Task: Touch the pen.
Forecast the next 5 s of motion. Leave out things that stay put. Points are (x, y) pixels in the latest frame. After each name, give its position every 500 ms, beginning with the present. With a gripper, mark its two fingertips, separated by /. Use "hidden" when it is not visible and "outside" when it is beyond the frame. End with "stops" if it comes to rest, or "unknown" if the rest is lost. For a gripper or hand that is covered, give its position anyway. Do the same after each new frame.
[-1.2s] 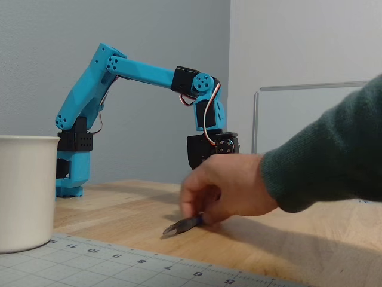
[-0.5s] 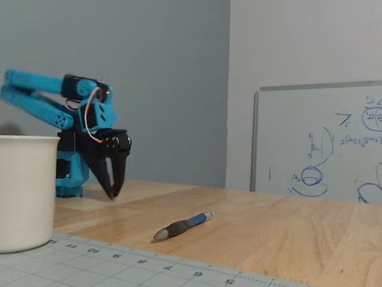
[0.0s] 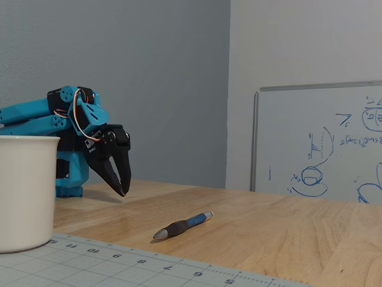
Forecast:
black robot gripper: (123, 196)/(126, 193) (131, 186)/(134, 183) (139, 175)/(142, 172) (147, 164)/(150, 161) (177, 176)/(180, 173) (202, 189)/(206, 186) (208, 207)/(212, 204) (207, 211)/(211, 209) (203, 219)/(207, 216) (205, 202)/(209, 199) (194, 206)/(198, 203)

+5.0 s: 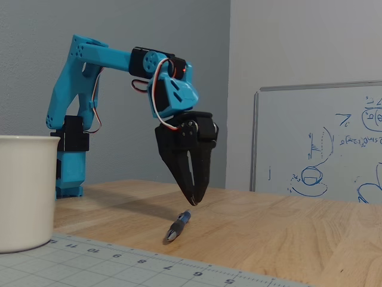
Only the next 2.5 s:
black robot gripper: (194, 206)/(198, 203) (192, 206)/(196, 203) (186, 218)/(190, 216) (186, 218)/(190, 216) (184, 219)/(188, 217) (182, 219)/(186, 217)

